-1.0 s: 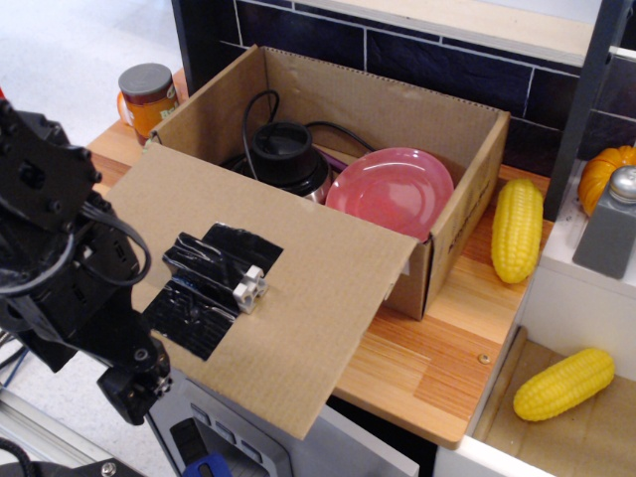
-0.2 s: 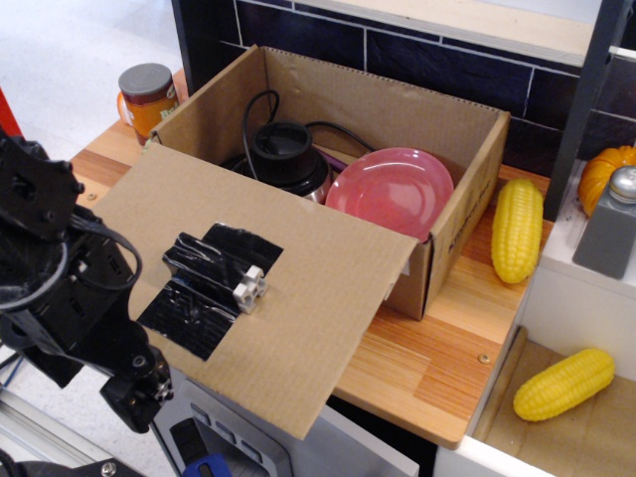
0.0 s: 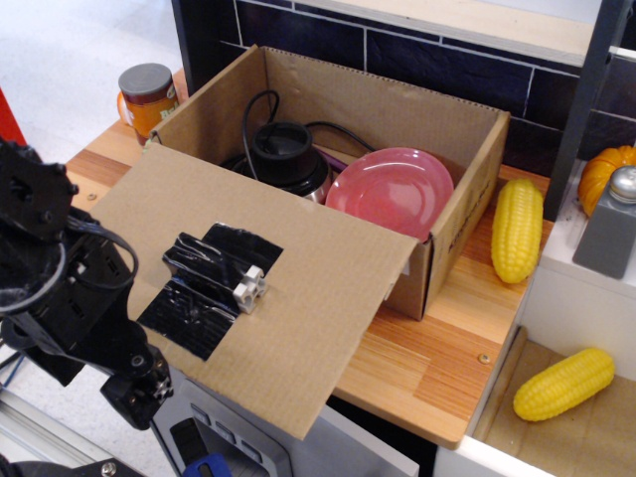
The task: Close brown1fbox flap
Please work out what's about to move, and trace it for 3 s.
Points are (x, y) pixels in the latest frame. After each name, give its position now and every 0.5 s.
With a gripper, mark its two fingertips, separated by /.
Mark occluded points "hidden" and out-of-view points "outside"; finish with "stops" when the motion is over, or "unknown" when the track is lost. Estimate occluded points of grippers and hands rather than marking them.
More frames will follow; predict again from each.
brown cardboard box flap: (237, 278) (236, 277) (236, 276) (233, 254) (238, 211) (268, 150) (296, 91)
black robot gripper: (142, 427)/(65, 384) (158, 405)/(88, 362) (175, 384)/(111, 340) (170, 347)/(104, 304) (145, 291)/(68, 246) (189, 193)/(115, 141) (237, 110)/(171, 58)

